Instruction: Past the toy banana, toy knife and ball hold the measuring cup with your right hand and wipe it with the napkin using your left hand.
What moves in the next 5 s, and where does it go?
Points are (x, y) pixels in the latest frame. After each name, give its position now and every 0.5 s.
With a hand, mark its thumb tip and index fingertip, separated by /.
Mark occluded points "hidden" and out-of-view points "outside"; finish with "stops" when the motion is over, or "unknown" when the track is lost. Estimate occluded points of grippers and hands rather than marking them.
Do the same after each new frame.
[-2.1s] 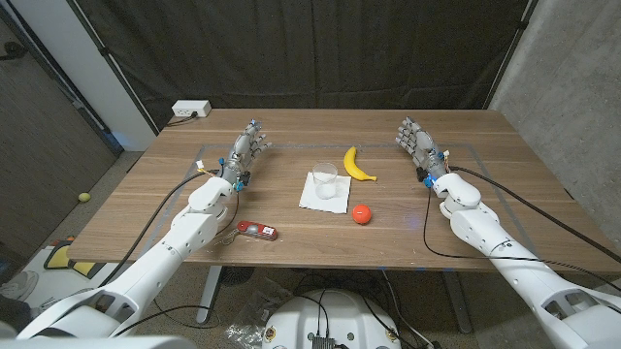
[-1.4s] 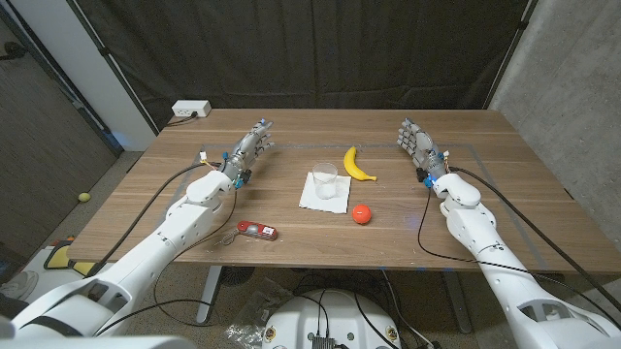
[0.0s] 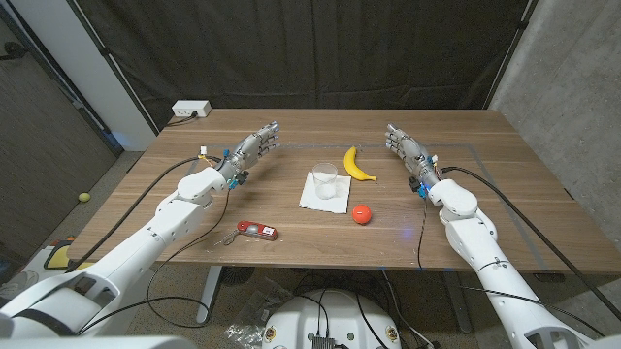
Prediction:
right robot hand: (390, 131)/(389, 125) (380, 136)/(380, 129) (370, 139)/(372, 132) (359, 145)/(364, 135) (345, 152)/(354, 137) (333, 161)/(344, 140) (322, 174)/(338, 143) (315, 183)/(333, 148) (311, 185)/(328, 152) (307, 188)/(323, 156) (308, 184)/(322, 156)

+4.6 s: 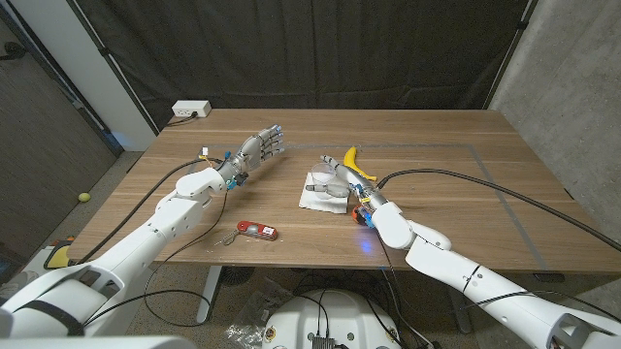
clear plastic measuring cup: (324, 180) (326, 179) (328, 178) (331, 178) (336, 182) (337, 183) (338, 184) stops
right robot hand: (307, 188)/(322, 157) (309, 184)/(322, 156) (311, 179)/(321, 154) (312, 176)/(322, 153) (310, 182)/(323, 153) (313, 183)/(327, 153) (321, 183)/(337, 154) (329, 188)/(345, 161) (337, 195)/(351, 171) (343, 200)/(355, 178) (342, 198)/(353, 174)

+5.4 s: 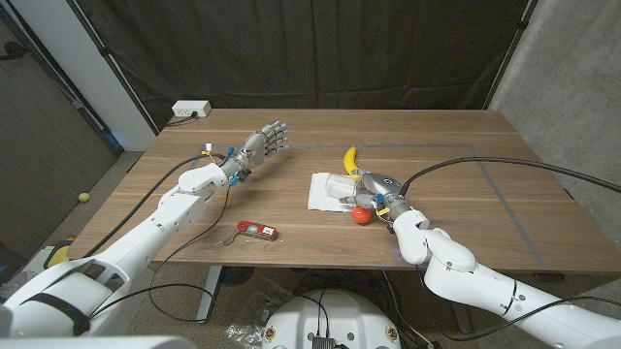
clear plastic measuring cup: (342, 187) (340, 188) (343, 188) (345, 172) (353, 162) (359, 158) (362, 157) (364, 155) stops
left robot hand: (284, 126)/(280, 121) (282, 125)/(278, 120) (282, 125)/(278, 119) (288, 128)/(286, 123) (298, 140)/(299, 132) (309, 153)/(309, 138) (316, 163)/(321, 140) (322, 174)/(333, 150) (322, 182)/(335, 158) (321, 189)/(336, 164) (320, 197)/(335, 174)
right robot hand: (341, 201)/(353, 172) (343, 205)/(352, 178) (349, 203)/(354, 177) (353, 186)/(359, 163) (361, 177)/(369, 152) (366, 173)/(375, 148) (367, 173)/(376, 147) (370, 171)/(380, 146) stops

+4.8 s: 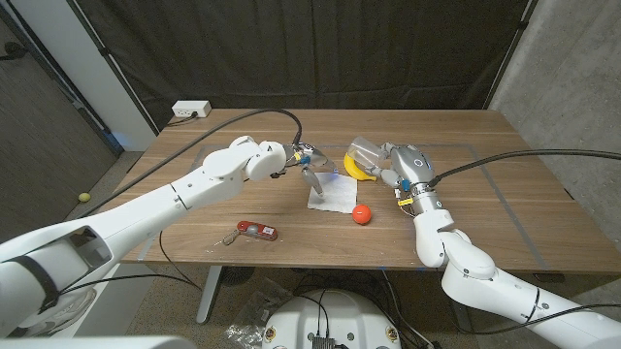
white paper napkin: (333, 193) (333, 193) (333, 193) (328, 192) (323, 190) (327, 170) (332, 144) (342, 129) (355, 130) (360, 135) (361, 137)
left robot hand: (320, 194)/(336, 172) (320, 201)/(335, 177) (320, 201)/(335, 179) (318, 193)/(329, 180) (316, 186)/(323, 180) (317, 166)/(325, 161) (320, 142)/(328, 137) (328, 126)/(337, 122) (342, 125)/(351, 122) (350, 130)/(358, 128) (352, 134)/(361, 131)
right robot hand: (372, 170)/(383, 145) (372, 170)/(383, 145) (372, 170)/(383, 145) (372, 168)/(384, 145) (373, 167)/(384, 144) (372, 167)/(383, 143) (370, 168)/(382, 143) (363, 165)/(377, 142) (357, 163)/(374, 139) stops

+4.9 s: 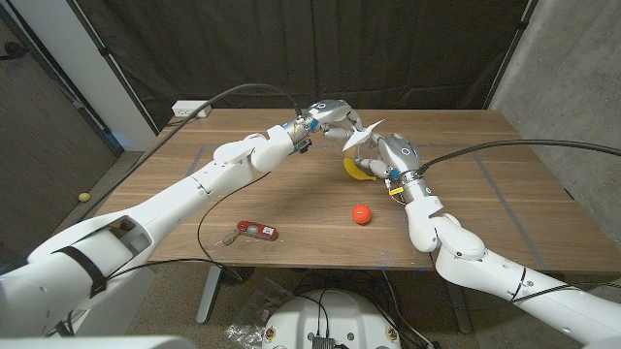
clear plastic measuring cup: (361, 149) (361, 149) (360, 149) (358, 148) (357, 147) (359, 146) (367, 147) (378, 153) (394, 164) (403, 175) (403, 182)
white paper napkin: (361, 137) (360, 138) (352, 141) (342, 142) (331, 139) (318, 137) (304, 147) (294, 159) (288, 165) (288, 168) (294, 169)
left robot hand: (352, 134)/(361, 131) (351, 135)/(360, 132) (344, 136)/(351, 133) (334, 136)/(340, 134) (322, 133)/(328, 130) (309, 132)/(314, 130) (295, 144)/(300, 141) (286, 155)/(290, 151) (280, 161)/(286, 158) (279, 165)/(284, 158) (284, 166)/(287, 151)
right robot hand: (356, 161)/(373, 137) (356, 161)/(373, 137) (356, 160)/(372, 136) (356, 159)/(371, 135) (355, 158)/(371, 134) (358, 155)/(373, 132) (366, 156)/(378, 131) (382, 161)/(388, 135) (398, 170)/(401, 146) (407, 178)/(408, 155) (405, 182)/(405, 159)

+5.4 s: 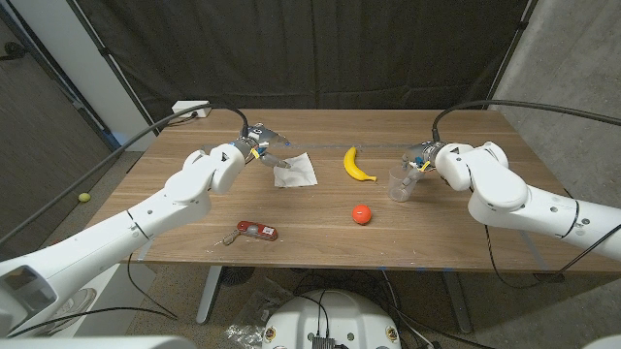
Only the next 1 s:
robot's right hand: (405, 180) (407, 174) (397, 162)

